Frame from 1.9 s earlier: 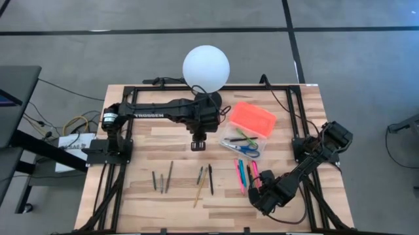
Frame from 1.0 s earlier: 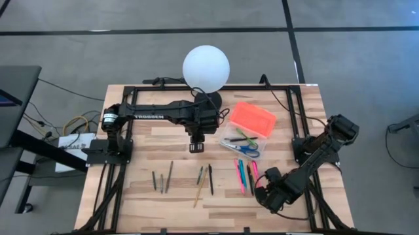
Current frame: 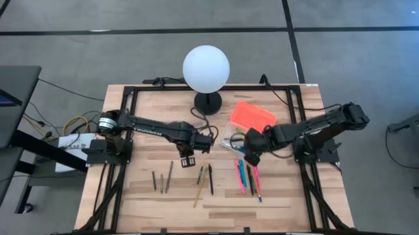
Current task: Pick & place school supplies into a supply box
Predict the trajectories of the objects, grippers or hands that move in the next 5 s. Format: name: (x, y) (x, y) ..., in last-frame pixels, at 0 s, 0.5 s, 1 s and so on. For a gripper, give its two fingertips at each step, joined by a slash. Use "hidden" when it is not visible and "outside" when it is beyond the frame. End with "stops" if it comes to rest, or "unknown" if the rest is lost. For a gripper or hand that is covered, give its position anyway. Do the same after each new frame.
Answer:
robot's left gripper: (186, 146)/(187, 150) (174, 148)/(177, 152) (165, 150)/(168, 154) (160, 156)/(163, 158) (150, 173)/(154, 174) (149, 175)/(154, 176) (151, 176)/(156, 177) (152, 177)/(157, 178) (154, 177)/(157, 178) (157, 175)/(158, 175) (162, 165)/(162, 166)
robot's right gripper: (253, 146)/(253, 146) (247, 136)/(247, 135) (247, 139)/(248, 137) (247, 139)/(249, 135) (248, 134)/(250, 130) (252, 131)/(253, 126) stops

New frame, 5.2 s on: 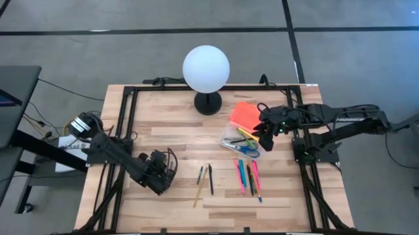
short dark green pen: hidden hidden (203, 138) (208, 135) (213, 140) hidden hidden hidden (237, 132) hidden hidden
robot's left gripper: (164, 163)/(164, 163) (183, 152)/(183, 152) (205, 135)/(205, 136) (210, 133)/(210, 134) (218, 139)/(218, 140) (234, 142)/(234, 143) (240, 139)/(240, 139) (238, 132)/(237, 136) (228, 136)/(227, 140) (228, 140)/(228, 144) (231, 140)/(230, 145)
robot's right gripper: (252, 134)/(253, 130) (253, 142)/(254, 138) (258, 146)/(260, 142) (260, 147)/(263, 144) (258, 149)/(262, 147) (258, 170)/(262, 168) (258, 191)/(262, 189) (256, 191)/(260, 190) (259, 179)/(263, 178) stops

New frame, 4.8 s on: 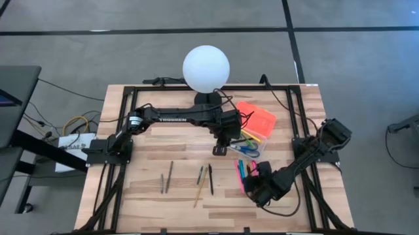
pink marker: (256, 174) (256, 174) (256, 175) (258, 178) (260, 181) (263, 185) (261, 177) (254, 162) hidden hidden hidden
robot's left gripper: (231, 140)/(230, 145) (231, 140)/(230, 144) (229, 140)/(229, 144) (220, 142)/(219, 146) (211, 143)/(210, 147) (212, 143)/(212, 147) (218, 142)/(218, 146) (205, 133)/(205, 138) (182, 136)/(183, 141) (169, 138)/(171, 142) (169, 135)/(171, 139)
robot's right gripper: (255, 181)/(260, 180) (257, 177)/(262, 176) (257, 179)/(261, 178) (263, 188)/(263, 188) (271, 200)/(271, 200) (268, 196)/(268, 196) (263, 183)/(263, 183) (256, 164)/(256, 164) (246, 152)/(246, 152) (242, 138)/(242, 138) (243, 140)/(244, 139)

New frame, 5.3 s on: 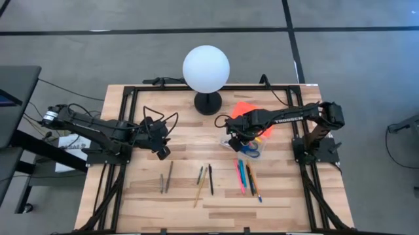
short grey pen: (162, 183) (162, 183) (162, 183) (162, 183) hidden hidden hidden hidden hidden (215, 140) (220, 141)
robot's left gripper: (169, 135)/(171, 139) (165, 141)/(168, 145) (158, 165)/(162, 166) (160, 177)/(164, 178) (161, 182)/(165, 183) (158, 181)/(161, 183) (158, 180)/(158, 180) (159, 178)/(159, 179) (174, 168)/(174, 168) (207, 145)/(207, 145) (225, 140)/(225, 140)
robot's right gripper: (244, 139)/(245, 138) (241, 143)/(245, 139) (247, 145)/(250, 140) (258, 134)/(261, 129) (262, 130)/(266, 125) (263, 130)/(266, 125) (263, 132)/(266, 127) (263, 132)/(266, 127) (263, 132)/(266, 127) (263, 132)/(266, 127) (265, 137)/(268, 132)

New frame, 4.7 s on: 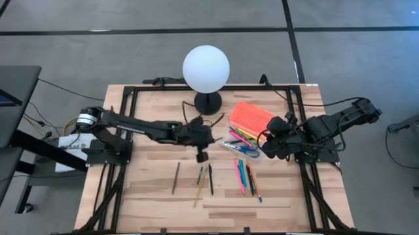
short grey pen: (215, 140) (223, 141) (232, 141) (236, 142) stops
orange pencil with blue eraser: (255, 183) (255, 183) (255, 183) (255, 183) (255, 183) (255, 183) (255, 183) (255, 183) (254, 183) (254, 181) (256, 172)
robot's left gripper: (215, 140)/(215, 141) (231, 140)/(231, 140) (233, 134)/(233, 135) (233, 135)/(233, 139) (228, 137)/(227, 141) (205, 140)/(205, 145) (197, 142)/(197, 147) stops
robot's right gripper: (263, 134)/(267, 129) (265, 139)/(269, 135) (265, 143)/(269, 140) (264, 144)/(268, 141) (262, 156)/(267, 153) (257, 182)/(262, 180) (257, 195)/(262, 193) (258, 198)/(263, 196) (260, 202)/(262, 201) stops

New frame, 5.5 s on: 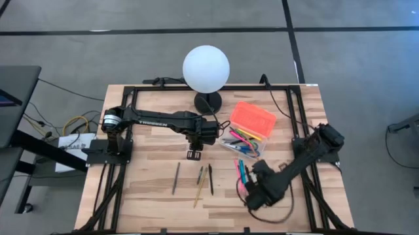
orange pencil with blue eraser: (259, 163) hidden hidden (241, 147) stops
robot's left gripper: (201, 142)/(201, 147) (196, 142)/(196, 146) (192, 141)/(192, 145) (192, 141)/(192, 145) (193, 140)/(192, 145) (193, 140)/(192, 145) (192, 147)/(192, 151) (191, 154)/(193, 157) (171, 159)/(175, 161) (171, 168)/(175, 169) (174, 167)/(178, 169)
robot's right gripper: (267, 176)/(267, 176) (257, 153)/(257, 153) (255, 149)/(255, 149) (257, 153)/(257, 153) (255, 153)/(256, 153) (256, 155)/(258, 152) (255, 156)/(259, 154) (278, 169)/(281, 166) (282, 176)/(285, 173) (283, 181)/(285, 178) (283, 181)/(285, 178)

